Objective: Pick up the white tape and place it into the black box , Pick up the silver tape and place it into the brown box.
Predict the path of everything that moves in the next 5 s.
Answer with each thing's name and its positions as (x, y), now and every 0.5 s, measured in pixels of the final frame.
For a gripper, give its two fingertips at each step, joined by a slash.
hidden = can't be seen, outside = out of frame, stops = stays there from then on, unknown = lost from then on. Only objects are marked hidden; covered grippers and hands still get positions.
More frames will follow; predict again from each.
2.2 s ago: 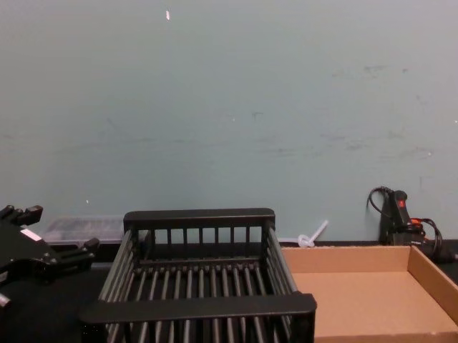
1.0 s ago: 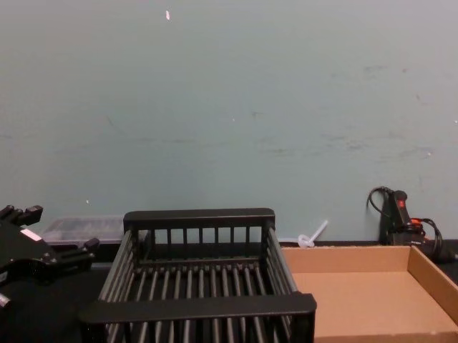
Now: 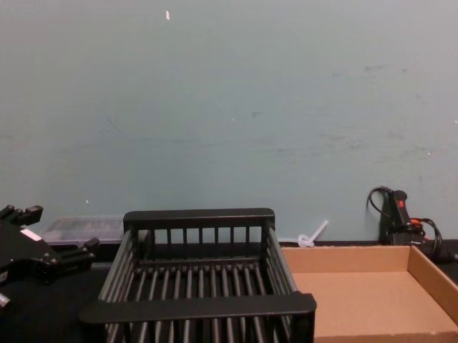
white tape roll: hidden (407, 308) (346, 257) (283, 232) (239, 232) (237, 243) (239, 299) (240, 310) stops
right gripper: outside (423, 285)/(431, 278) (362, 234)/(370, 227) (299, 210)/(307, 203) (254, 209)/(262, 202) (250, 209)/(261, 200) (241, 217)/(268, 198) (241, 221)/(281, 192) (276, 214)/(318, 184) (322, 250)/(362, 209) (329, 342)/(364, 312)

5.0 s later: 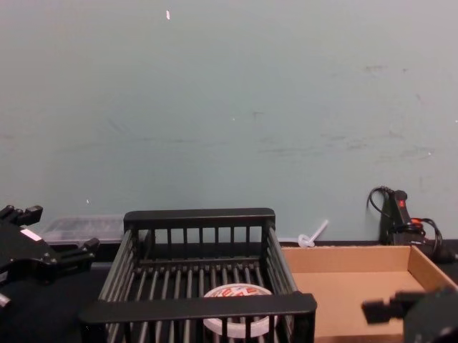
silver tape roll: hidden hidden hidden hidden hidden hidden hidden hidden hidden (362, 322) (385, 272)
right gripper: (329, 342)/(364, 312) outside outside outside outside outside outside outside outside (362, 307)/(371, 298) (387, 253)/(395, 249)

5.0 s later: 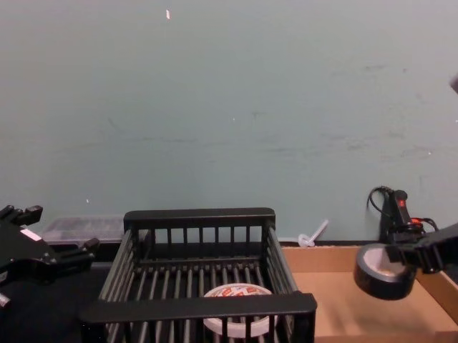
silver tape roll: (385, 272) (392, 272) (394, 285) (395, 312) stops
right gripper: (387, 253)/(395, 249) (394, 255)/(402, 250) (392, 257)/(406, 249) (382, 260)/(412, 247) (377, 260)/(416, 245) (391, 236)/(437, 213) (410, 242)/(428, 223) (417, 274)/(412, 261) (420, 282)/(414, 268) stops

